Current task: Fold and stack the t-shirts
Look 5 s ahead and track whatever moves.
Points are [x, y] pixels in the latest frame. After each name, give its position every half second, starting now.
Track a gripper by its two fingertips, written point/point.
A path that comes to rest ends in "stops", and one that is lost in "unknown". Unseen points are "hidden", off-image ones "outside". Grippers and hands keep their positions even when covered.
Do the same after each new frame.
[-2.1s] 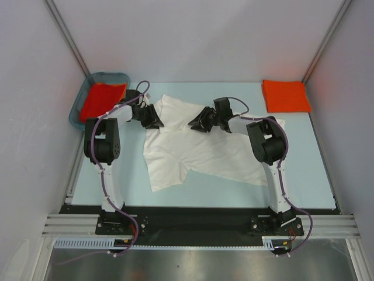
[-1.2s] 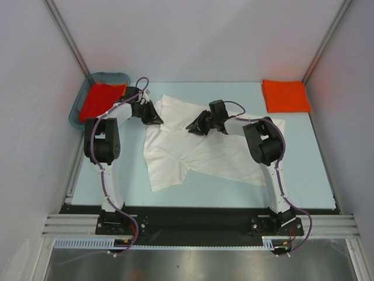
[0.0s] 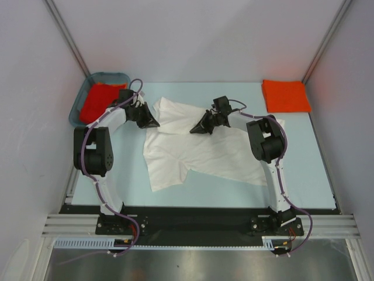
robot's left gripper: [159, 125]/[159, 125] [157, 128]/[158, 128] [148, 95]/[158, 91] [158, 96]/[164, 92] [160, 96]/[165, 93] [162, 100]/[165, 99] [162, 97]/[162, 97] [156, 101]/[162, 98] [135, 115]/[145, 111] [143, 167]/[151, 163] [149, 165]/[154, 162]
robot's right gripper: [191, 132]/[191, 132] [191, 132]/[191, 132] [206, 120]/[214, 126] [242, 112]/[249, 120] [272, 108]/[278, 117] [277, 111]/[282, 120] [276, 120]/[277, 120] [278, 119]/[282, 124] [270, 118]/[284, 128] [238, 128]/[252, 136] [251, 139]/[262, 149]

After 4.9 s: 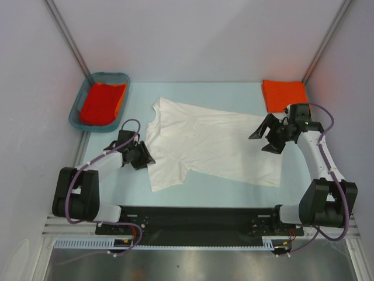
robot's left gripper: [148, 165]/[154, 162] [151, 168]/[153, 167] [151, 165]/[151, 165] [151, 163]/[151, 163] [151, 163]/[151, 163] [150, 162]/[150, 162] [148, 161]/[148, 161] [146, 159]/[146, 159] [146, 161]/[146, 161] [147, 161]/[147, 161] [144, 159]/[144, 159]
robot's right gripper: [250, 138]/[262, 148] [252, 151]/[261, 161] [271, 182]/[273, 186] [276, 187]/[278, 191] [276, 183]/[279, 188] [276, 183]/[277, 185] [279, 186]/[279, 186] [275, 188]/[275, 188] [272, 188]/[274, 190] [274, 191]/[274, 191] [277, 189]/[277, 189]

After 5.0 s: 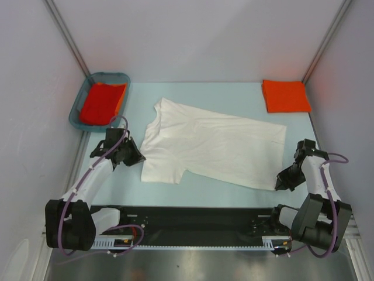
white t-shirt: [209, 146] [213, 138] [214, 133] stops
robot's left gripper: [144, 159]/[144, 159] [150, 137]/[150, 137] [161, 114]/[161, 114] [162, 112]/[162, 112] [162, 113]/[162, 113] [163, 113]/[163, 113] [164, 112]/[164, 112] [162, 109]/[164, 107] [154, 117]/[159, 114] [163, 122]/[168, 120] [163, 119]/[167, 117]
robot's right gripper: [277, 189]/[277, 189] [280, 171]/[280, 171] [281, 154]/[281, 154] [281, 150]/[281, 150] [282, 148]/[282, 148] [282, 149]/[282, 149] [282, 149]/[282, 149] [282, 149]/[283, 149] [262, 128]/[272, 132] [205, 136]/[209, 137] [200, 136]/[200, 136]

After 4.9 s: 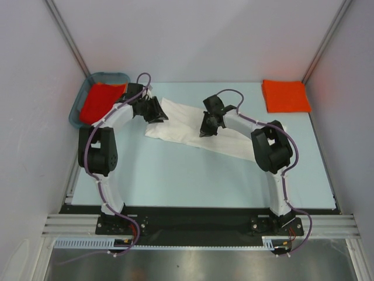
robot's left gripper: [163, 121]/[167, 119] [159, 117]/[163, 115] [158, 117]/[162, 115] [159, 118]/[163, 116] [163, 124]/[167, 121] [167, 123]/[172, 121] [171, 129]/[175, 127] [170, 129]/[174, 127] [163, 126]/[169, 123] [155, 132]/[159, 129] [154, 131]/[158, 128]
robot's right gripper: [201, 136]/[201, 136] [199, 138]/[199, 138] [201, 134]/[201, 134] [203, 130]/[203, 130] [204, 130]/[204, 130] [240, 129]/[242, 130] [270, 141]/[273, 144] [281, 144]/[285, 147] [279, 139]/[288, 145] [269, 155]/[272, 157] [274, 160]/[278, 163]

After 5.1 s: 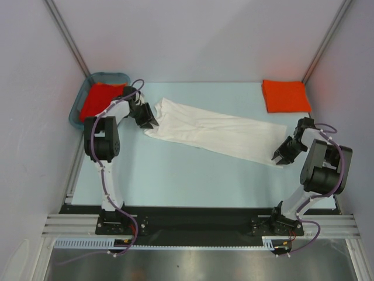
white t-shirt: [214, 132] [214, 132] [214, 132] [214, 132] [205, 137] [202, 139] [201, 140] [200, 141] [196, 145] [197, 148] [197, 148]
robot's left gripper: [153, 127]/[158, 125] [153, 112]/[162, 108] [165, 123]/[179, 117] [168, 123]/[183, 117] [167, 115]/[180, 107] [156, 109]/[169, 103] [166, 107]/[179, 100] [174, 112]/[185, 104] [176, 104]/[184, 96] [161, 94]/[173, 86] [146, 113]/[156, 109]
robot's right gripper: [273, 159]/[277, 163] [256, 143]/[270, 150] [234, 142]/[252, 144] [233, 146]/[251, 145] [211, 155]/[230, 156] [199, 164]/[218, 163] [225, 152]/[239, 152] [223, 173]/[238, 172] [193, 189]/[210, 189] [194, 159]/[211, 162] [239, 156]/[250, 161]

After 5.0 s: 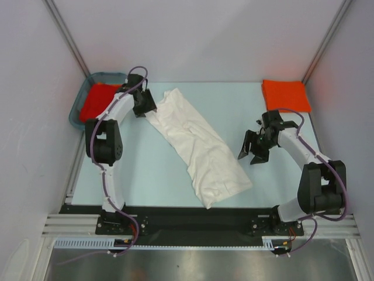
white t-shirt: [198, 148] [198, 148] [198, 148] [192, 146] [186, 143] stops
robot's left gripper: [146, 115]/[155, 111] [143, 119]/[153, 113] [151, 109]/[151, 109] [158, 94]/[158, 94] [161, 87]/[162, 86] [148, 98]/[156, 92] [152, 154]/[163, 150] [151, 165]/[162, 161] [151, 166]/[162, 162] [151, 167]/[162, 163] [153, 170]/[163, 165]
robot's right gripper: [239, 158]/[250, 163] [243, 163]/[257, 169] [241, 173]/[250, 176] [233, 184]/[233, 184] [212, 189]/[212, 189] [215, 170]/[229, 174] [191, 187]/[195, 187] [179, 191]/[185, 192] [178, 192]/[182, 193] [183, 194]/[183, 194] [189, 195]/[189, 195]

